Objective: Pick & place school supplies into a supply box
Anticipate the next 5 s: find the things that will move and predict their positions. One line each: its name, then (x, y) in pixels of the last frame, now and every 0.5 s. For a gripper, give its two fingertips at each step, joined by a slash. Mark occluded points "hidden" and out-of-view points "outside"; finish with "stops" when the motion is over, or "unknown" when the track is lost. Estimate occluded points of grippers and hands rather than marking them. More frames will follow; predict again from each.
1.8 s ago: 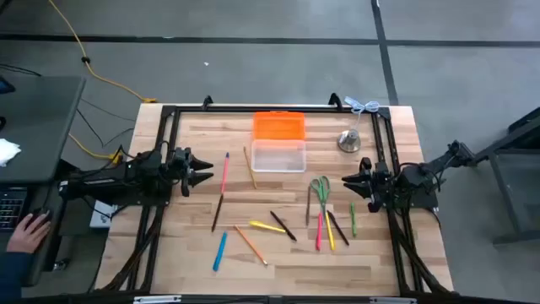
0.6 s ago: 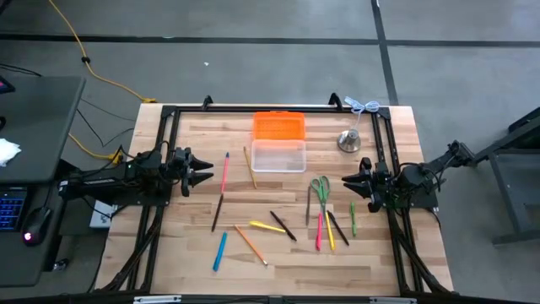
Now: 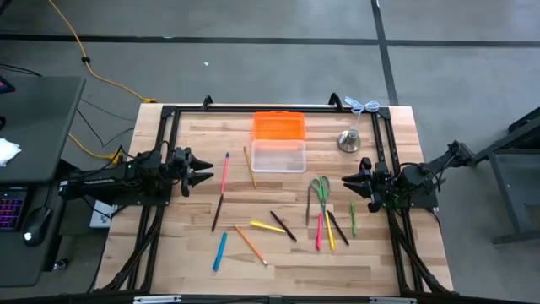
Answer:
robot's right gripper: (343, 185)/(342, 181) (343, 185)/(342, 181) (343, 185)/(342, 181) (343, 185)/(342, 181) (344, 182)/(343, 179) (346, 172)/(345, 169) (335, 174)/(336, 171) (325, 182)/(326, 178) (313, 181)/(315, 178) (320, 179)/(322, 177) (324, 176)/(327, 174)

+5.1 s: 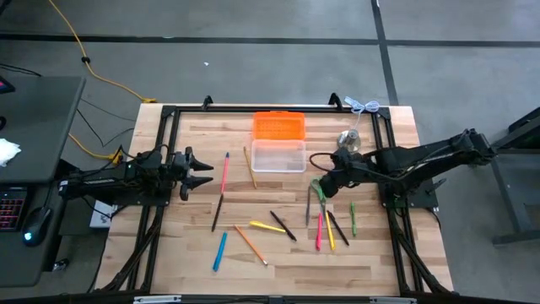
robot's right gripper: (323, 178)/(326, 176) (321, 184)/(324, 182) (321, 188)/(324, 186) stops

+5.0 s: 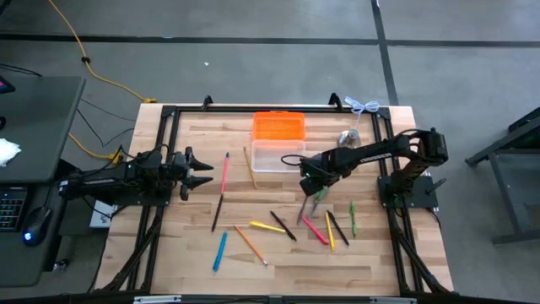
green-handled scissors: (320, 193) (322, 193) (322, 193) (322, 193) (322, 193) (323, 194) (324, 195) (325, 196) (322, 193) (324, 183) (324, 171)
robot's right gripper: (317, 187)/(323, 183) (317, 189)/(324, 185) (319, 186)/(326, 183) (318, 186)/(326, 184) (317, 186)/(324, 184) (318, 189)/(325, 187) (321, 188)/(326, 186) (321, 187)/(324, 186) (320, 183)/(322, 183) (322, 173)/(324, 172) (320, 158)/(322, 158)

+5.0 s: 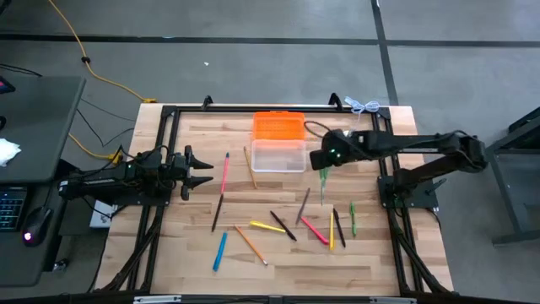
green-handled scissors: (324, 171) (311, 163) (304, 158) (309, 162) (317, 170) (318, 170) (303, 168) (288, 172) (281, 174) (284, 160) (283, 137)
robot's right gripper: (320, 158)/(322, 158) (309, 145)/(310, 144) (299, 143)/(299, 142) (308, 151)/(306, 149) (316, 160)/(314, 158) (316, 160)/(314, 158) (300, 155)/(298, 153) (282, 162)/(281, 161) (274, 163)/(274, 161) (277, 148)/(277, 146) (277, 128)/(278, 126)

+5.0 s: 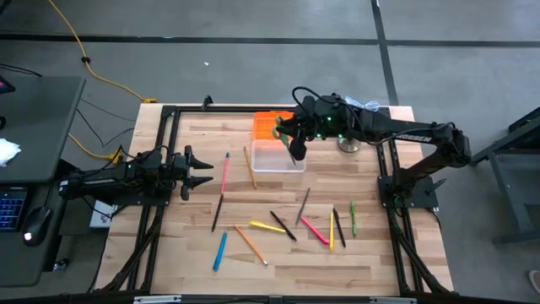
green-handled scissors: (283, 137) (274, 143) (276, 144) (278, 146) (279, 148) (279, 150) (279, 152) (278, 154) (279, 156) (280, 159) (281, 161)
robot's right gripper: (277, 128)/(278, 126) (266, 135)/(267, 133) (266, 137)/(267, 134) (270, 138)/(270, 135) (269, 139)/(269, 136) (267, 150)/(267, 147) (266, 151)/(266, 148) (265, 152)/(265, 150) (265, 154)/(265, 151) (266, 158)/(266, 156) (268, 162)/(268, 159)

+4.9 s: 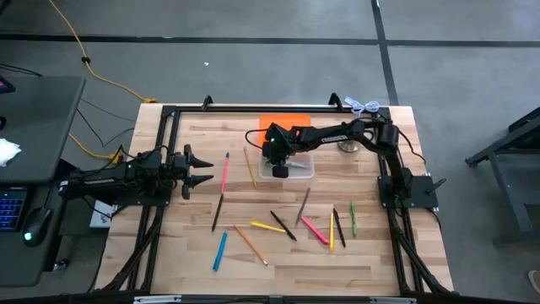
robot's right gripper: (268, 162)/(268, 159) (267, 162)/(267, 159) (267, 163)/(267, 160) (268, 163)/(268, 158) (267, 161)/(267, 155) (266, 155)/(267, 149) (268, 143)/(269, 137) (279, 138)/(281, 131) (279, 139)/(281, 132) (279, 147)/(279, 141) (282, 165)/(281, 158)

